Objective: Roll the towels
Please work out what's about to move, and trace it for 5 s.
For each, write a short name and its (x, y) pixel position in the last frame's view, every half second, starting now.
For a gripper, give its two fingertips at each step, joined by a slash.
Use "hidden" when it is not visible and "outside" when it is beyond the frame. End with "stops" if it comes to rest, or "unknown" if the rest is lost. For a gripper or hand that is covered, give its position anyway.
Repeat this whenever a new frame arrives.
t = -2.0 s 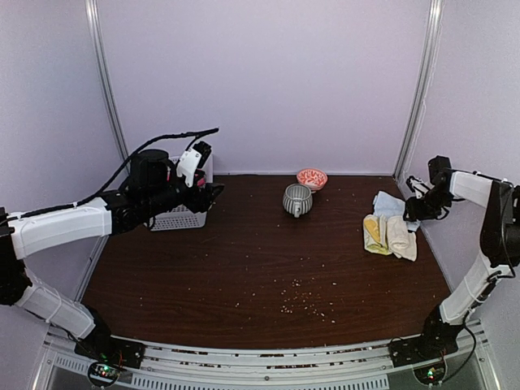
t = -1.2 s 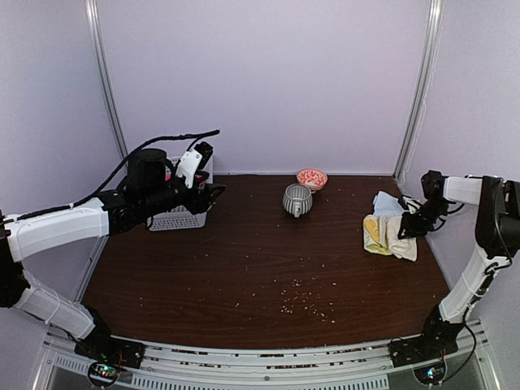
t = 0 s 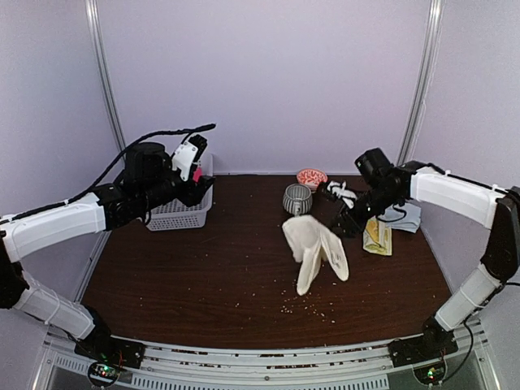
white towel: (314, 249) (320, 265) (321, 266) (321, 266) (315, 259) (299, 240) (282, 255) (272, 257) (266, 253) (268, 268) (262, 287)
robot's left gripper: (197, 168)/(214, 180) (241, 218)/(251, 229) (301, 292)/(306, 312) (307, 281)/(314, 302) (316, 283)/(321, 298) (283, 262)/(283, 262) (217, 228)/(217, 229) (209, 259)/(209, 260) (173, 218)/(173, 218) (186, 216)/(189, 218) (175, 217)/(194, 222)
robot's right gripper: (328, 234)/(334, 224) (339, 243)/(345, 231) (341, 257)/(348, 248) (339, 259)/(346, 250) (339, 266)/(346, 259) (340, 236)/(340, 236) (369, 214)/(369, 214) (365, 240)/(365, 240) (382, 202)/(383, 201) (357, 213)/(358, 209) (351, 205)/(357, 198)

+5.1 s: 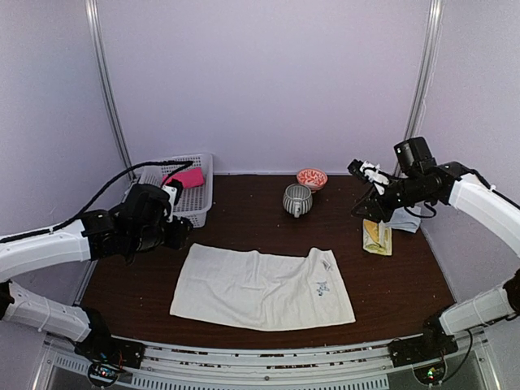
robot's left gripper: (175, 223)/(192, 227) (185, 278)/(186, 278) (183, 302)/(183, 302) (184, 316)/(184, 316) (176, 262)/(184, 262) (193, 259)/(193, 259) (188, 257)/(188, 257) (172, 235)/(186, 235) (172, 240)/(186, 240) stops
robot's right gripper: (351, 213)/(357, 204) (340, 290)/(340, 280) (340, 304)/(340, 296) (357, 309)/(357, 301) (346, 265)/(348, 258) (338, 262)/(340, 258) (338, 257)/(341, 253) (340, 238)/(346, 233) (340, 250)/(346, 246) (340, 252)/(342, 250) (339, 255)/(344, 251)

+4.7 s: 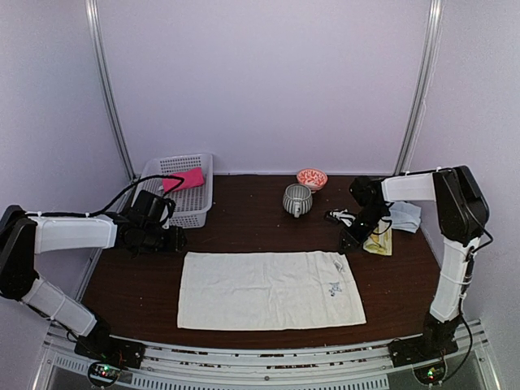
white towel: (270, 291) (272, 290) (273, 289) (274, 288) (275, 288) (273, 287) (272, 285) (275, 267) (282, 258) stops
robot's left gripper: (171, 241)/(185, 241) (170, 242)/(185, 242) (170, 240)/(184, 241) (177, 254)/(190, 252) (186, 254)/(195, 253) (191, 252)/(193, 252) (190, 244)/(190, 244) (185, 226)/(185, 226) (188, 214)/(188, 214) (196, 237)/(205, 236) (198, 235)/(205, 235)
robot's right gripper: (340, 253)/(342, 251) (339, 257)/(344, 251) (343, 253)/(344, 252) (343, 250)/(344, 249) (342, 250)/(343, 250) (343, 250)/(343, 250) (343, 249)/(343, 248) (343, 224)/(344, 224) (342, 205)/(343, 204) (341, 213)/(341, 212) (340, 215)/(341, 214)

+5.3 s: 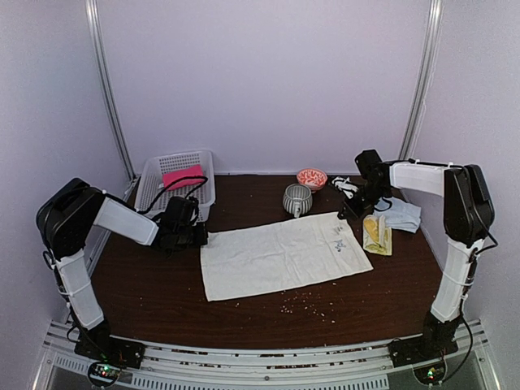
white towel: (283, 257) (279, 253) (276, 250) (276, 256) (277, 260) (279, 263) (279, 265) (278, 265) (278, 272) (278, 278) (278, 282)
robot's left gripper: (203, 233)/(205, 233) (199, 219)/(199, 219) (196, 225)/(196, 225) (196, 235)/(196, 235) (193, 247)/(193, 247) (199, 251)/(199, 251) (193, 243)/(193, 243) (192, 242)/(192, 242) (193, 252)/(193, 252) (194, 255)/(194, 255) (174, 259)/(183, 262)
robot's right gripper: (340, 216)/(341, 215) (344, 215)/(345, 215) (345, 218)/(345, 218) (350, 232)/(350, 232) (353, 247)/(353, 246) (355, 252)/(355, 251) (352, 229)/(352, 229) (357, 240)/(358, 239) (358, 265)/(358, 264) (357, 269)/(357, 268) (366, 299)/(364, 288)

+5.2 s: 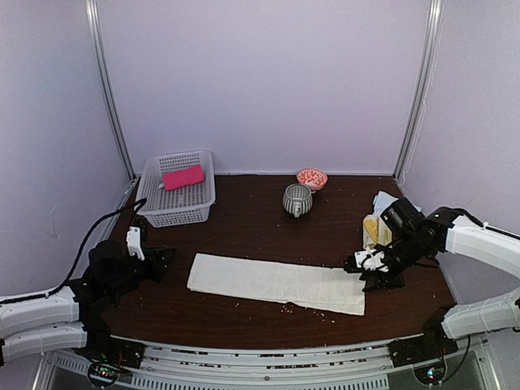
robot's left gripper: (166, 249)/(175, 251) (199, 248)/(204, 249) (210, 256)/(216, 258) (198, 274)/(204, 275) (183, 267)/(189, 267) (192, 274)/(198, 275) stops
robot's right gripper: (364, 290)/(362, 279) (357, 272)/(359, 263) (363, 280)/(365, 271) (348, 266)/(350, 258) (345, 241)/(348, 235) (360, 274)/(362, 269) (351, 278)/(354, 272) (348, 279)/(351, 271) (352, 268)/(353, 267) (359, 266)/(359, 266) (364, 301)/(364, 299)

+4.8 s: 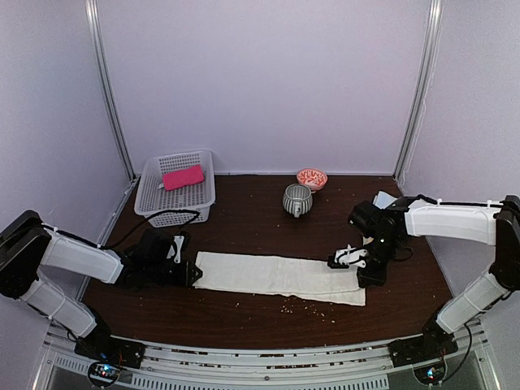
white towel: (280, 277) (280, 284) (280, 284) (281, 283) (271, 274) (264, 267) (264, 266) (264, 266) (269, 265) (279, 261) (271, 260)
robot's left gripper: (195, 273)/(201, 273) (191, 273)/(197, 274) (196, 241)/(202, 242) (208, 258)/(210, 259) (189, 267)/(190, 267) (173, 262)/(178, 263) (174, 264)/(180, 265) (174, 267)/(180, 268) (174, 270)/(181, 271) stops
robot's right gripper: (361, 285)/(361, 285) (362, 303)/(360, 296) (362, 287)/(362, 281) (361, 287)/(363, 280) (348, 265)/(351, 259) (328, 237)/(333, 228) (342, 242)/(349, 237) (338, 253)/(344, 249) (340, 251)/(341, 250) (353, 229)/(353, 228) (311, 236)/(311, 236)

